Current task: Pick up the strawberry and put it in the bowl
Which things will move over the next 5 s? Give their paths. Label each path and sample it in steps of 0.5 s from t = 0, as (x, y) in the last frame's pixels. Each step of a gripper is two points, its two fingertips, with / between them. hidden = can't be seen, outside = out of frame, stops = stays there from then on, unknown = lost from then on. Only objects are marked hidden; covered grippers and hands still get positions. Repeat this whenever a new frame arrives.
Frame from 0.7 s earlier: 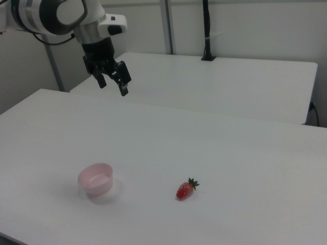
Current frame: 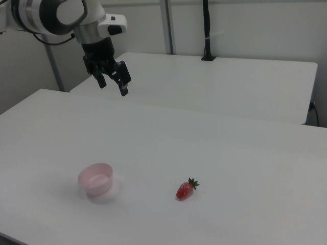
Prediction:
red strawberry: (186, 190) (186, 190) (186, 190) (186, 190) (186, 189) (183, 189) (181, 188) (180, 187) (178, 185) (176, 184) (157, 169)
gripper: (123, 94)/(104, 87) (129, 98)/(108, 92) (168, 138)/(143, 134) (196, 180)/(175, 175) (191, 196)/(175, 191) (190, 191)/(176, 185) (188, 188)/(176, 184) (175, 172)/(163, 168) (187, 186)/(170, 185) (181, 188)/(170, 187) (181, 182)/(171, 182)

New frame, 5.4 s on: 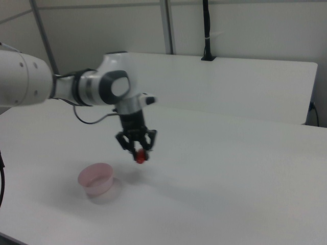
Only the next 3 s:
red strawberry: (141, 155) (117, 162) (98, 168) (99, 173) (99, 178) stops
gripper: (147, 159)/(137, 160) (108, 159)/(97, 160) (101, 173)/(91, 174) (105, 172)/(84, 173) (110, 139)/(88, 139) (110, 108)/(92, 100) (119, 96)/(101, 88)

